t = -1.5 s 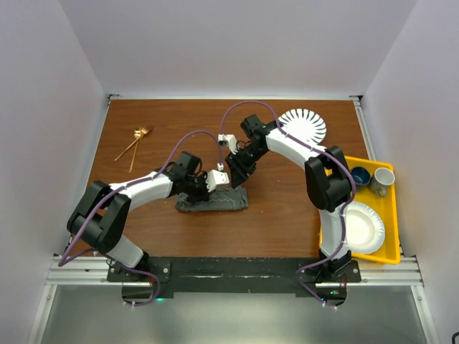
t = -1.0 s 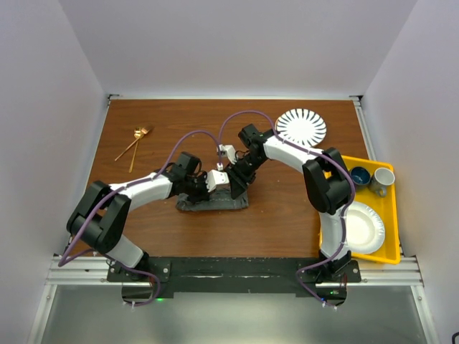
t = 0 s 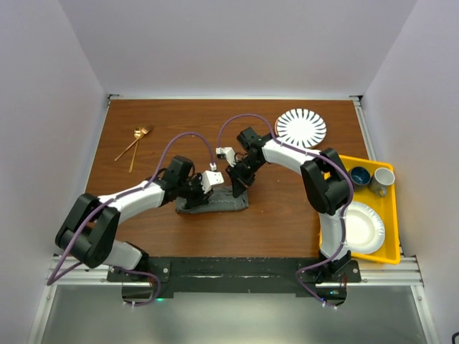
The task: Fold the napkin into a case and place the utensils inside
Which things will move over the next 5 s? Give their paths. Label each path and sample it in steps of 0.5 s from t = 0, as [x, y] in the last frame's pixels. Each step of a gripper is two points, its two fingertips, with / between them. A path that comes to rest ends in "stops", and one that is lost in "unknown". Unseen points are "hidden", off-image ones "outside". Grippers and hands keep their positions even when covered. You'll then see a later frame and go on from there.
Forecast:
robot's left gripper: [207, 197]/[209, 201] [218, 189]/[221, 200] [225, 191]/[227, 199] [227, 196]/[227, 196] [227, 198]/[227, 198] [228, 198]/[228, 198] [227, 199]/[227, 199] [223, 198]/[223, 198] [223, 193]/[223, 193] stops
robot's right gripper: [234, 196]/[234, 196] [234, 195]/[234, 195] [233, 194]/[233, 194] [234, 189]/[236, 186] [233, 187]/[235, 186] [232, 192]/[235, 189] [235, 192]/[235, 192] [234, 188]/[234, 188] [236, 186]/[236, 186] stops

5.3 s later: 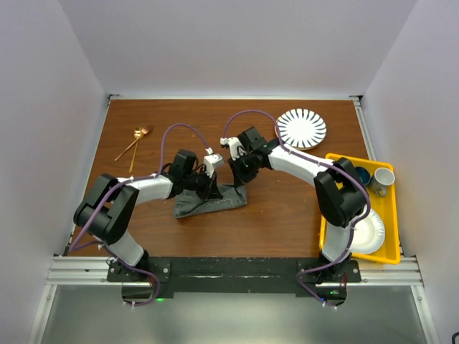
robot's left gripper: [222, 196]/[222, 196] [222, 196]/[222, 196] [223, 196]/[223, 196] [224, 196]/[224, 196] [224, 196]/[224, 196] [224, 195]/[224, 195] [223, 195]/[223, 195] [223, 196]/[223, 196] [223, 196]/[223, 196] [223, 195]/[223, 195] [228, 188]/[228, 188]

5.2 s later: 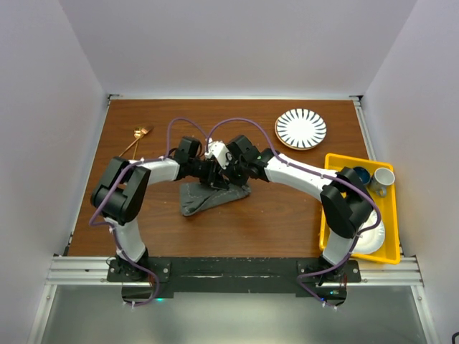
dark gray cloth napkin: [212, 196] [210, 194] [210, 192] [210, 191] [211, 191] [211, 191] [212, 191] [212, 191] [212, 191] [212, 190] [211, 184]
robot's left gripper: [228, 188]/[228, 188] [222, 189]/[222, 189] [227, 182]/[227, 182] [224, 181]/[225, 180] [202, 163]/[205, 161] [188, 170]/[192, 180] [196, 189]/[200, 199] [198, 187]/[202, 198] [198, 189]/[203, 199] [200, 192]/[200, 192] [200, 178]/[200, 178]

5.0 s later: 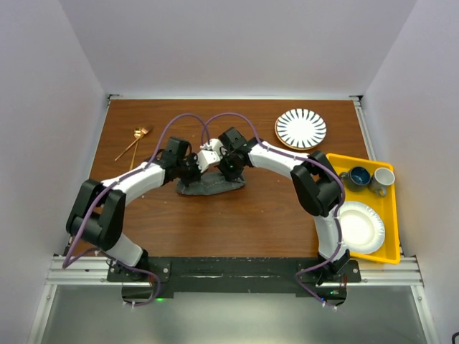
dark gray cloth napkin: [211, 183] [210, 186] [211, 194] [211, 200] [211, 197] [211, 194] stops
robot's left gripper: [200, 178]/[200, 178] [200, 182]/[200, 182] [202, 201]/[202, 206] [203, 193]/[206, 205] [205, 201]/[205, 201] [204, 187]/[204, 187] stops
robot's right gripper: [228, 180]/[228, 180] [228, 180]/[228, 180] [228, 187]/[228, 187] [228, 187]/[228, 187] [228, 187]/[228, 187] [228, 187]/[228, 187] [228, 187]/[228, 187] [231, 184]/[231, 184] [234, 178]/[238, 177] [232, 177]/[234, 175] [223, 193]/[224, 191]

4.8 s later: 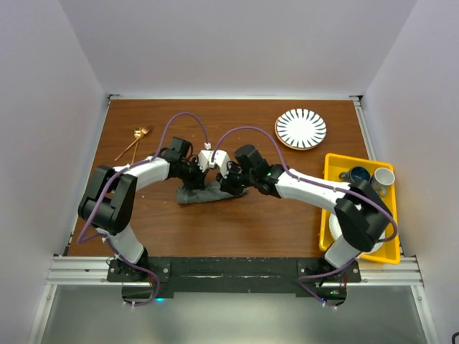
dark gray cloth napkin: [211, 191] [207, 193] [207, 193] [207, 195] [205, 198] stops
robot's left gripper: [204, 189]/[204, 189] [202, 189]/[202, 189] [201, 190]/[201, 190] [201, 191]/[201, 191] [197, 194]/[197, 194] [196, 196]/[196, 196] [196, 196]/[196, 196] [193, 194]/[196, 196] [196, 184]/[202, 189] [203, 190]/[204, 191] [204, 191]/[204, 191]
robot's right gripper: [221, 189]/[222, 187] [221, 190]/[221, 189] [220, 185]/[222, 182] [217, 182]/[218, 180] [213, 180]/[215, 177] [211, 177]/[214, 173] [213, 193]/[215, 188] [214, 192]/[216, 187] [214, 192]/[216, 187] [214, 192]/[216, 187] [212, 181]/[218, 170]

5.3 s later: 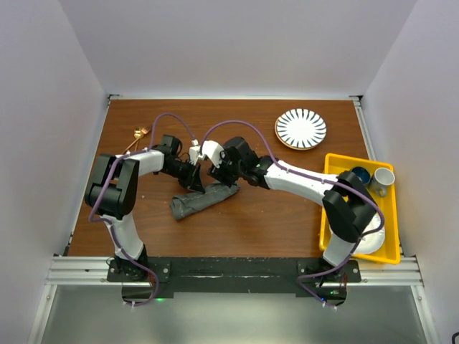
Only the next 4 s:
robot's left gripper: [204, 192]/[204, 192] [205, 192]/[205, 192] [205, 191]/[205, 191] [205, 191]/[205, 191] [205, 191]/[205, 191] [205, 191]/[205, 191] [205, 192]/[205, 192] [201, 188]/[204, 190] [191, 180]/[192, 180]
robot's right gripper: [219, 178]/[225, 164] [226, 185]/[230, 174] [227, 185]/[231, 171] [228, 188]/[231, 174] [230, 185]/[230, 185] [231, 198]/[235, 188] [217, 187]/[221, 182] [212, 199]/[217, 197] [212, 199]/[217, 197]

